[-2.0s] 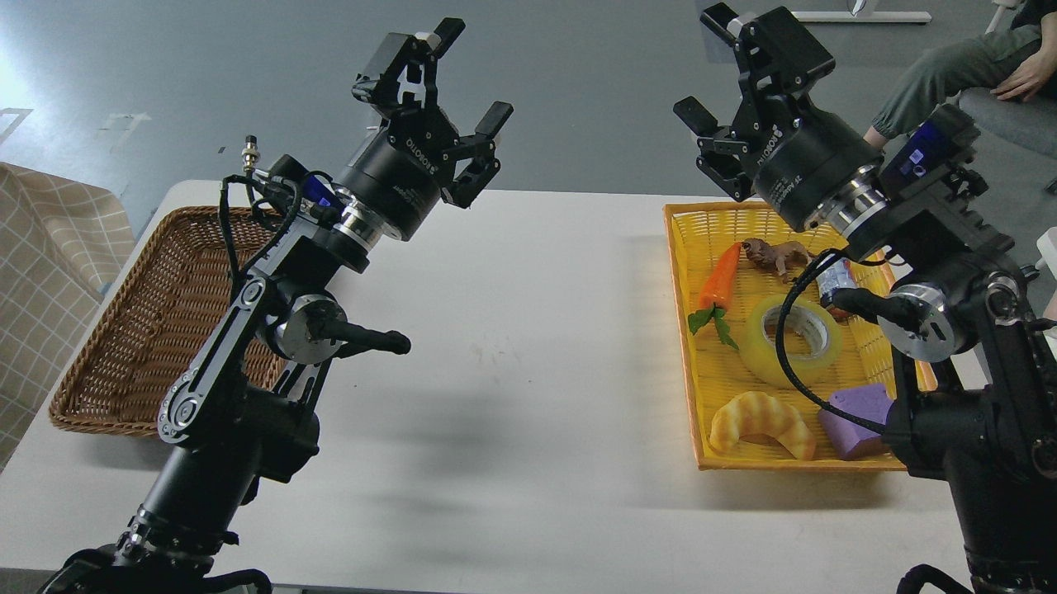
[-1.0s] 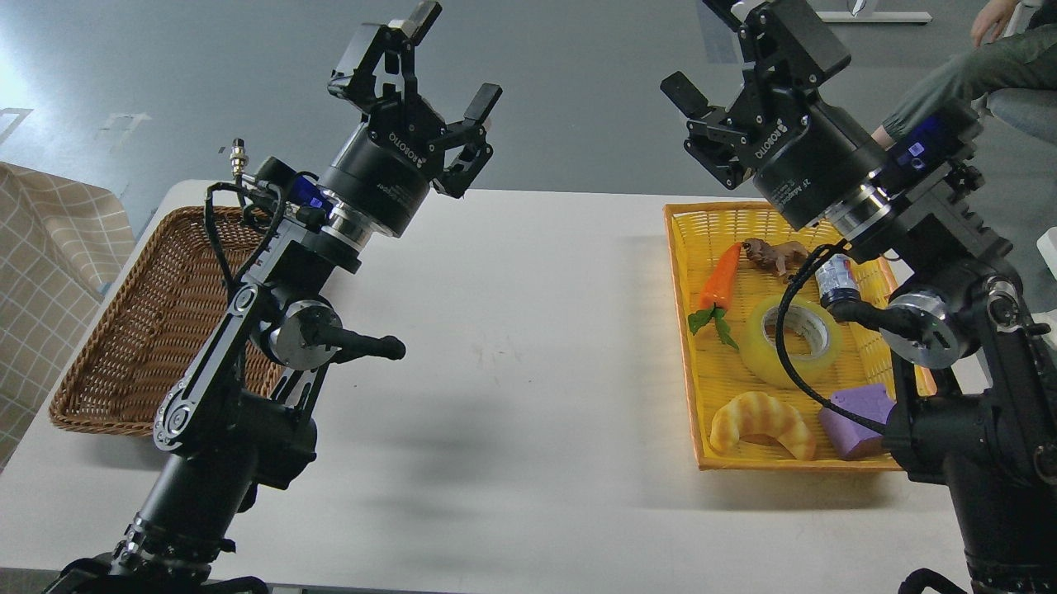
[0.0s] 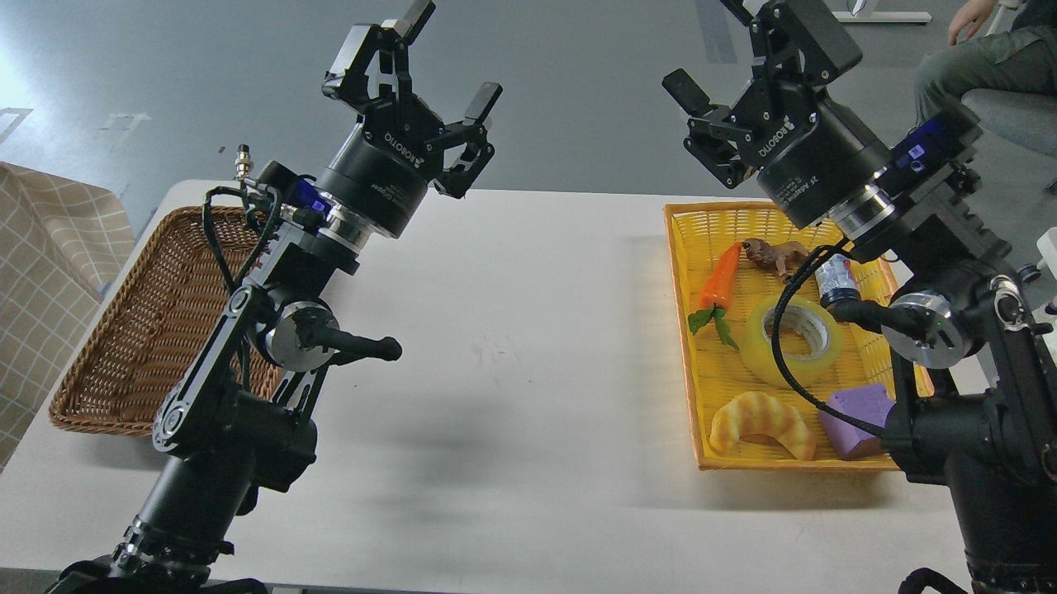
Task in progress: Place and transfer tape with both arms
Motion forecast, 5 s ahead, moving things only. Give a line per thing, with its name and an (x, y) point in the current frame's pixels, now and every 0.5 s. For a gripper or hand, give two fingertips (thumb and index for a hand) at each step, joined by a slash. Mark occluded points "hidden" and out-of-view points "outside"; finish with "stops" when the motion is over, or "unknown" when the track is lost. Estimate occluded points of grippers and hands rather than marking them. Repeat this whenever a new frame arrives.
person's hand: (955, 30)/(950, 43) (938, 33)/(933, 46) (944, 44)/(941, 58) (948, 53)/(947, 68) (960, 68)/(959, 84) (972, 83)/(974, 100) (1005, 91)/(1009, 107) (995, 107)/(997, 124) (986, 120)/(988, 136) (979, 131)/(982, 148) (970, 148)/(973, 166)
robot's right gripper: outside/(673, 69) outside/(674, 69) outside/(672, 71) outside/(672, 70) outside/(673, 77) outside/(673, 78) (710, 1)/(668, 90) (760, 76)/(780, 133) (841, 102)/(892, 129) (871, 158)/(925, 185) (839, 253)/(913, 251)

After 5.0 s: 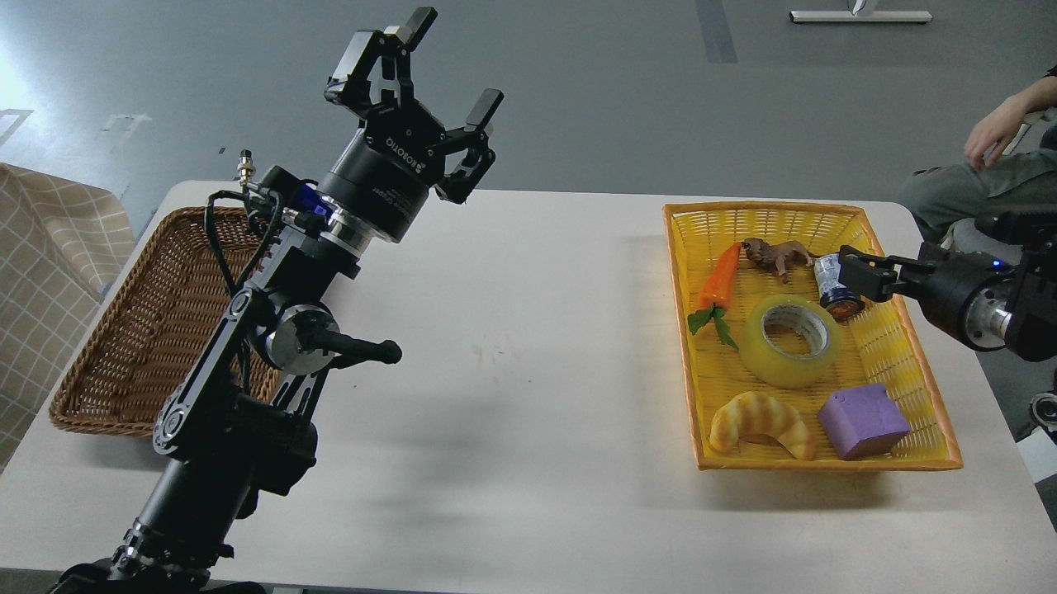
yellow tape roll: (789, 340) (789, 340) (789, 340) (789, 340) (790, 340) (791, 341) (792, 341) (801, 306) (822, 200) (624, 191) (519, 283)
person's hand: (969, 148)/(973, 167) (968, 153)/(971, 172) (973, 145)/(976, 163) (979, 130)/(981, 149) (983, 124)/(987, 140) (986, 117)/(993, 133) (987, 116)/(995, 132) (984, 123)/(990, 139) (978, 131)/(983, 146) (979, 141)/(984, 159) (981, 133)/(986, 150)
robot's right gripper: (840, 253)/(913, 252) (818, 303)/(884, 303) (811, 325)/(870, 322) (803, 328)/(857, 326) (810, 334)/(851, 333) (809, 338)/(839, 338) (813, 332)/(824, 332) (834, 314)/(844, 314) (861, 183)/(868, 183) (659, 163)/(665, 162) (530, 264)/(536, 262)

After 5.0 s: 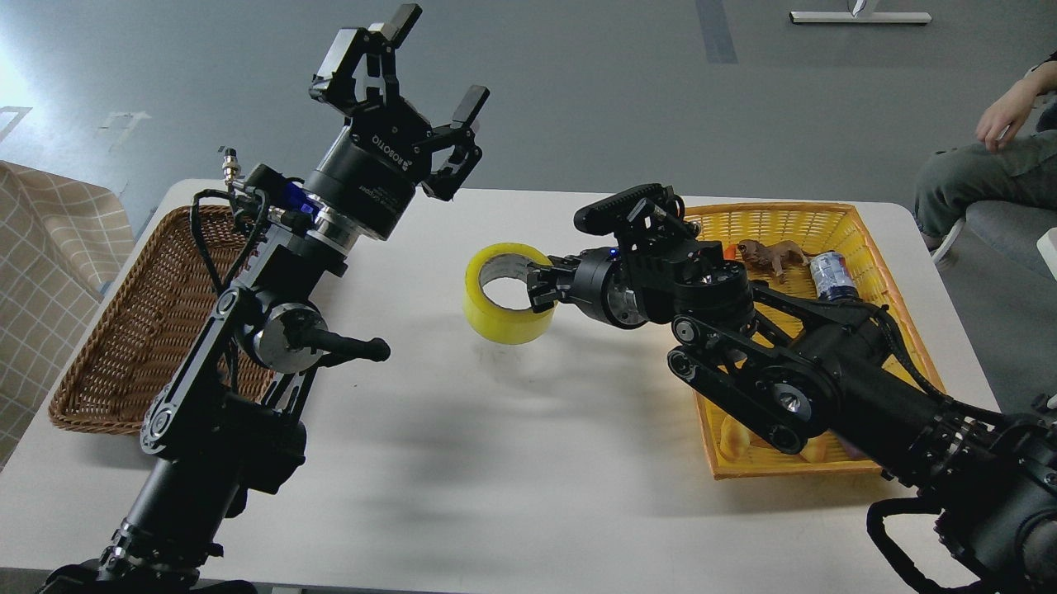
yellow tape roll: (510, 292) (550, 308) (548, 318) (540, 335) (534, 342) (528, 348) stops
person's hand: (981, 132)/(986, 148) (986, 120)/(993, 137) (988, 117)/(994, 134) (988, 119)/(994, 135) (988, 119)/(994, 136) (988, 119)/(994, 137) (989, 119)/(994, 137) (993, 120)/(997, 136) (1006, 109)/(1009, 125) outside outside
robot's left gripper: (411, 9)/(476, 84) (395, 5)/(461, 79) (391, 4)/(458, 78) (389, 3)/(456, 77) (387, 6)/(455, 80) (384, 6)/(452, 80) (380, 11)/(445, 84) (383, 13)/(449, 86) (370, 2)/(441, 76) outside/(440, 68) (368, 7)/(438, 78)
robot's right gripper: (534, 272)/(540, 269) (572, 290)/(578, 289) (570, 300)/(577, 298) (560, 317)/(571, 314) (523, 323)/(565, 312) (503, 252)/(563, 248) (569, 105)/(610, 144) outside/(674, 49) outside/(702, 47) outside/(788, 5) outside

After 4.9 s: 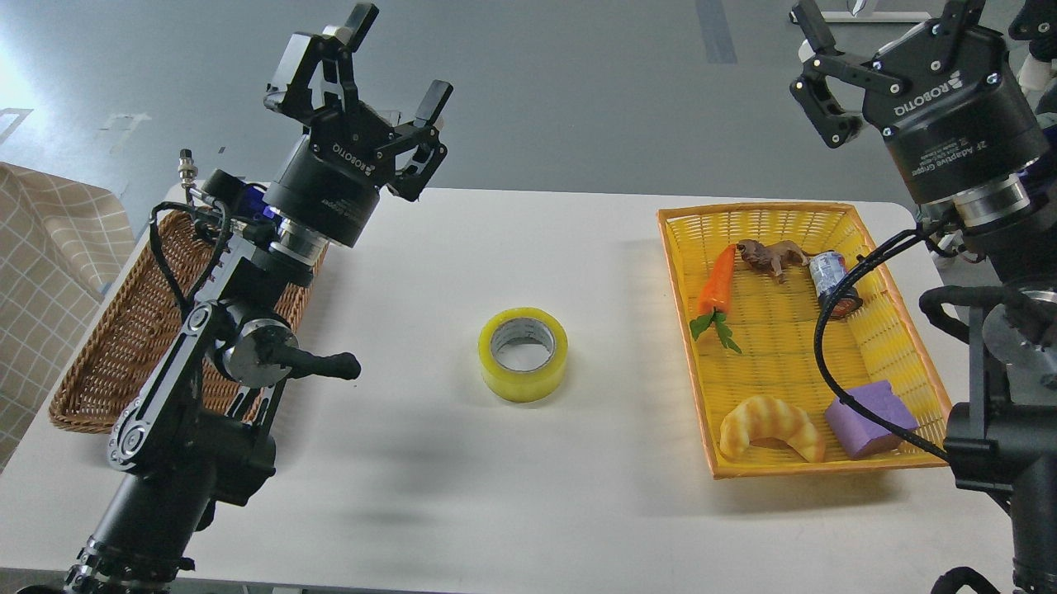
robot's left gripper: (367, 8)/(439, 79) (432, 33)/(459, 94) (521, 181)/(466, 174) (550, 250)/(491, 239) (563, 296)/(506, 281) (543, 319)/(488, 297) (530, 329)/(476, 308) (527, 339)/(475, 317) (520, 340)/(485, 324) (505, 329)/(480, 318) (510, 335)/(489, 325)
robot's right gripper: outside outside outside outside outside outside/(839, 2) outside/(849, 3) outside/(879, 12) outside/(899, 17) outside/(908, 17) outside/(908, 19)

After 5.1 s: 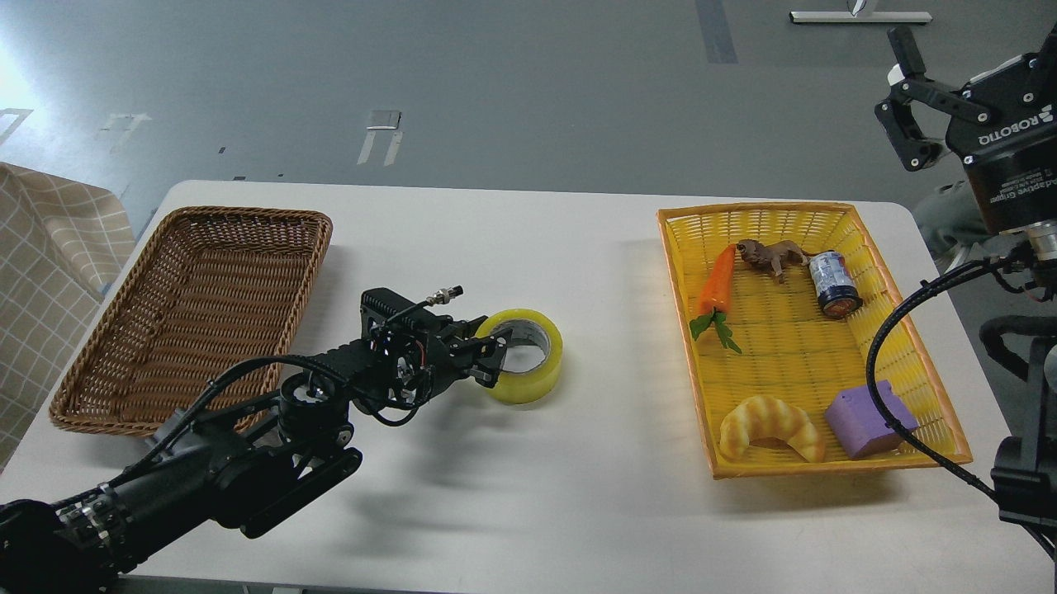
yellow tape roll: (519, 355) (520, 356) (533, 337) (502, 252) (389, 233) (288, 263) (186, 293) (206, 318) stops
robot's left gripper: (509, 335)/(491, 325) (506, 331)/(494, 324) (516, 309)/(506, 303) (504, 220)/(493, 212) (339, 170)/(327, 162) (189, 224)/(176, 215) (169, 269)/(154, 261) (190, 294)/(170, 285) (189, 284)/(126, 262) (245, 197)/(188, 191) (377, 7)/(378, 65)
robot's right gripper: outside/(908, 20) outside/(909, 22) outside/(907, 27) outside/(903, 27) outside/(896, 30) outside/(889, 31) outside/(880, 39) outside/(879, 49) outside/(878, 51) outside/(878, 49) outside/(871, 32)

